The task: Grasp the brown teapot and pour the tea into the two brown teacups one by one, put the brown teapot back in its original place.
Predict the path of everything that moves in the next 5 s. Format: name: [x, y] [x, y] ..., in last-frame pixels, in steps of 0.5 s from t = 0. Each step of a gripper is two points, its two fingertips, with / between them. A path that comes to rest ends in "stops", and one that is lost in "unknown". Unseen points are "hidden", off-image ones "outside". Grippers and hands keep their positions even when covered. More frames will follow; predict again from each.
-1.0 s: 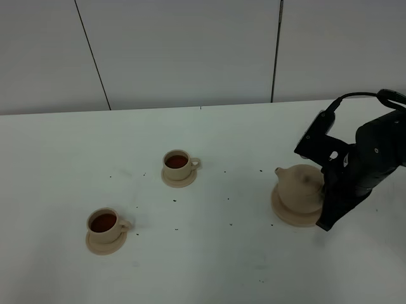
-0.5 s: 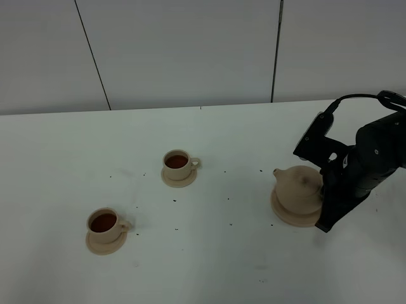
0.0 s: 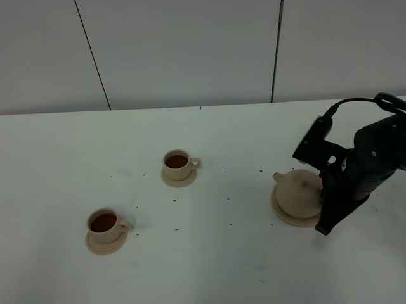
black robot gripper: [321, 231]/[324, 206] [320, 234]/[324, 208] [319, 234]/[322, 208] [320, 227]/[323, 200] [321, 221]/[325, 192] [326, 206]/[329, 174] [349, 181]/[351, 139] [384, 222]/[382, 156] outside outside outside

